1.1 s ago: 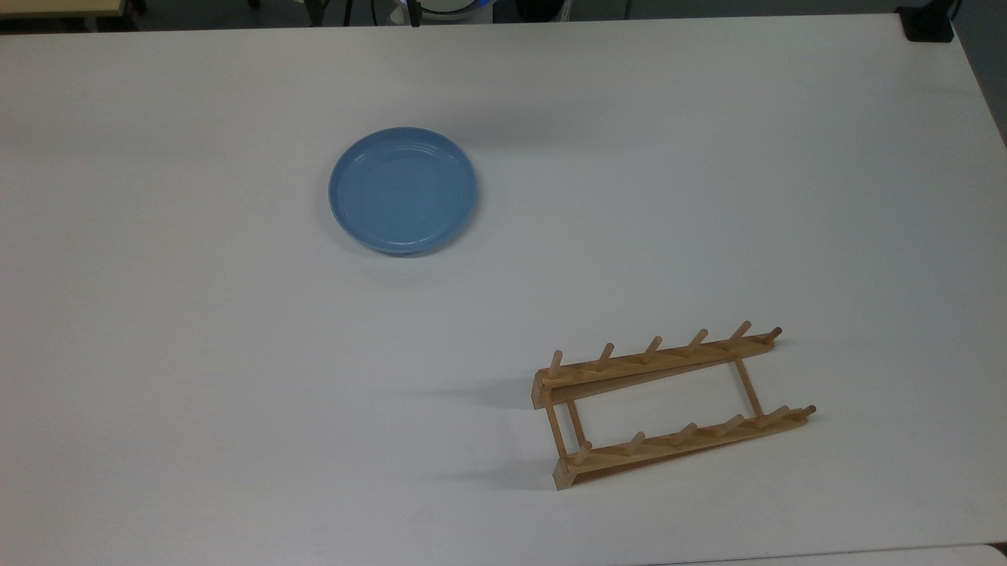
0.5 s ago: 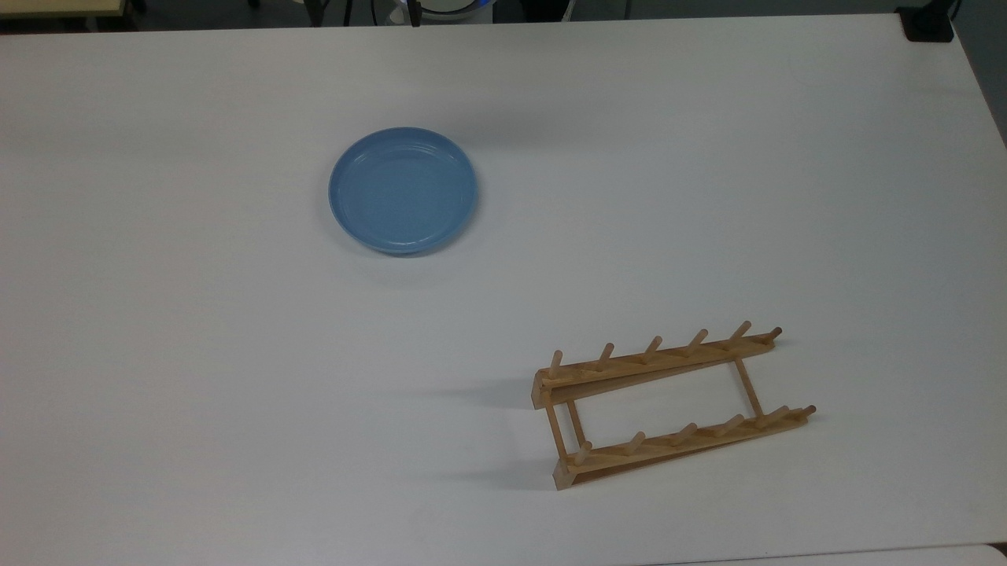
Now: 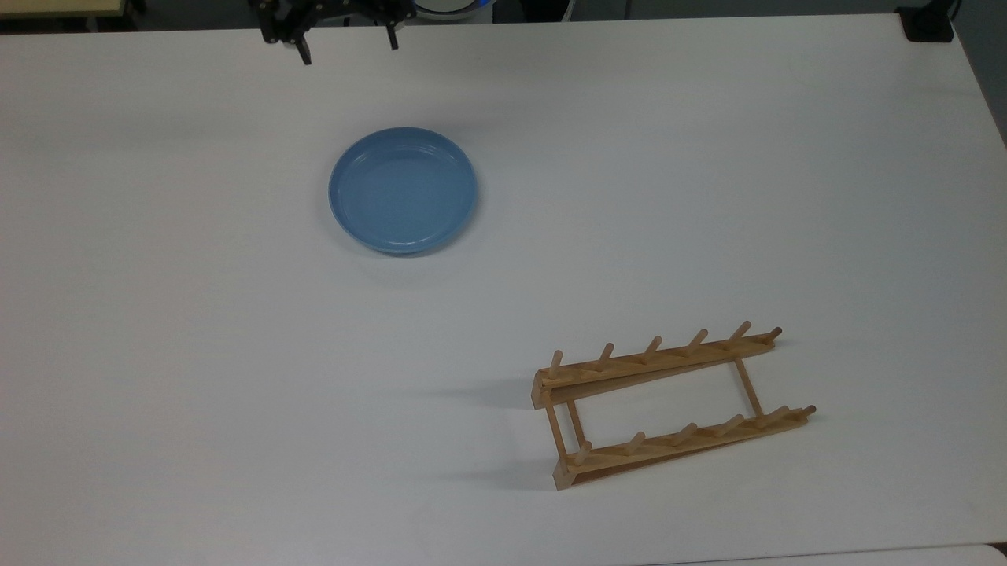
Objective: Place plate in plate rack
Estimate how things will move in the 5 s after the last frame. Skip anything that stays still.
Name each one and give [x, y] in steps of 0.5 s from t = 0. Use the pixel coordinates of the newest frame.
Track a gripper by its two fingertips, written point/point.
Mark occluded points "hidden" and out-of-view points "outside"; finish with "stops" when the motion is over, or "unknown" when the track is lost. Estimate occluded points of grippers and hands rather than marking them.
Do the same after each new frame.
blue plate: [403, 192] [403, 192] [403, 192] [400, 193] [398, 195] [400, 195] [397, 184] [465, 203] [517, 318] [556, 377] [616, 376]
gripper: [317, 67]/[395, 54] [304, 146]/[371, 139] [315, 189]/[377, 187] [330, 202]/[375, 204] [348, 209]/[359, 210] [335, 175]/[341, 175] [323, 156]/[330, 157] [387, 139]/[395, 140] [456, 229]/[464, 234] [511, 277]/[518, 282] [568, 282]/[576, 287]

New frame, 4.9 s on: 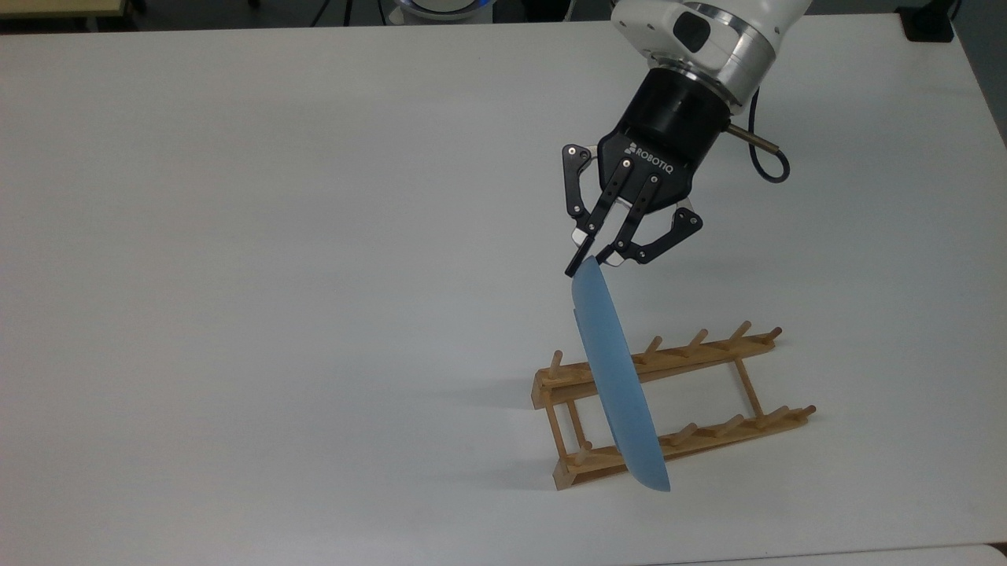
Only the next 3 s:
blue plate: [618, 374] [609, 382] [601, 383] [597, 390] stops
gripper: [565, 279]/[572, 283] [564, 293]/[571, 298] [558, 300]/[565, 305] [556, 311]/[562, 315] [530, 276]/[598, 322] [552, 144]/[633, 188] [499, 22]/[566, 63]

